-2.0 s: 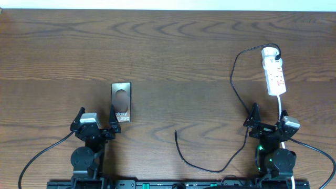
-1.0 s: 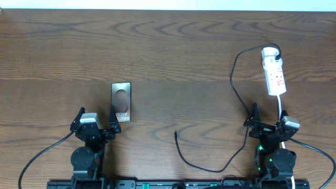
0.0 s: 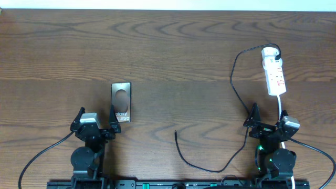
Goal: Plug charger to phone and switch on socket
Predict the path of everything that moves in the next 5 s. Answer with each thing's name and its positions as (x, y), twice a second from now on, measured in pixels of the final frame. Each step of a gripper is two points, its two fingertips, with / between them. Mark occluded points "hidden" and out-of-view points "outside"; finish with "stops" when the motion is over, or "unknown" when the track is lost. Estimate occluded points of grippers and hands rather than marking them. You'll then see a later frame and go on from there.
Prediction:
robot's left gripper: (87, 108)/(113, 107) (87, 108)/(113, 107) (87, 108)/(113, 107) (87, 108)/(113, 107) (87, 108)/(113, 107) (86, 108)/(113, 106) (80, 102)/(108, 98) (87, 76)/(115, 73) (95, 72)/(116, 69) (95, 81)/(122, 76) (103, 94)/(127, 90)

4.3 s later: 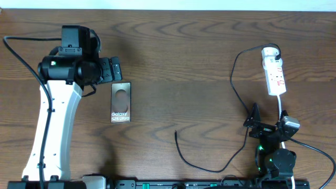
robot's left gripper: (92, 76)/(120, 71) (101, 91)/(126, 87) (105, 93)/(128, 91) (107, 95)/(130, 93) (111, 96)/(134, 94) (111, 101)/(134, 99) (111, 101)/(134, 99) (112, 101)/(134, 100) (110, 100)/(133, 99) (110, 104)/(133, 102) (111, 104)/(133, 103)

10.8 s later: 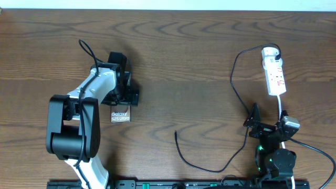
Galaxy smartphone: (121, 102) (121, 102) (121, 102) (121, 102) (121, 102) (121, 102) (121, 102) (121, 96) (119, 86) (143, 74) (153, 65)
robot's left gripper: (112, 102)/(135, 104) (113, 102)/(134, 104) (113, 102)/(134, 104) (114, 102)/(133, 104) (115, 102)/(132, 104) (115, 102)/(132, 104) (115, 102)/(132, 104) (115, 102)/(131, 103) (111, 86)/(130, 86) (139, 77)/(153, 70) (156, 71)/(157, 50)

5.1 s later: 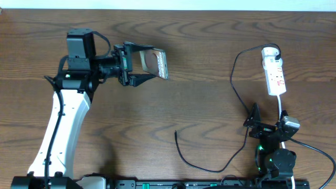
Galaxy smartphone: (154, 62) (145, 56) (142, 61) (140, 69) (141, 82) (143, 83) (142, 82) (140, 82) (141, 84) (149, 87) (156, 89)
robot's left gripper: (154, 71)/(153, 48) (146, 68)/(140, 45) (146, 68)/(140, 45) (139, 83)/(139, 62) (141, 90)/(143, 70) (144, 91)/(146, 71) (143, 90)/(145, 70) (139, 90)/(140, 70) (141, 92)/(143, 73) (149, 96)/(153, 77) (154, 97)/(158, 78)
robot's right gripper: (256, 104)/(283, 111) (256, 104)/(283, 111) (256, 104)/(283, 111) (256, 104)/(283, 111) (256, 104)/(283, 111) (242, 104)/(263, 104) (222, 84)/(235, 77) (187, 80)/(188, 80) (160, 91)/(166, 91) (159, 90)/(166, 90) (161, 89)/(170, 91)

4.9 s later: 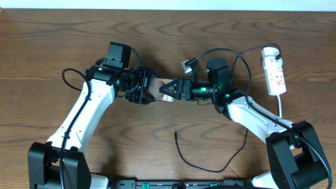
Galaxy smartphone: (155, 89) (156, 90) (157, 91) (157, 92) (158, 92) (159, 93) (161, 93) (164, 92) (172, 80) (194, 43) (200, 25)
robot's left gripper: (154, 97)/(158, 78) (153, 97)/(156, 78) (155, 99)/(159, 80) (155, 99)/(160, 80) (155, 99)/(159, 81) (155, 100)/(160, 82) (156, 100)/(160, 82) (159, 93)/(159, 93) (156, 96)/(162, 73) (159, 54)/(165, 36) (156, 30)/(163, 16)
robot's right gripper: (161, 89)/(170, 91) (160, 88)/(169, 92) (156, 92)/(165, 94) (154, 96)/(161, 97) (155, 96)/(160, 97) (156, 97)/(160, 98) (158, 97)/(160, 97) (160, 95)/(161, 95) (167, 90)/(167, 90) (197, 52)/(197, 52) (195, 34)/(195, 34)

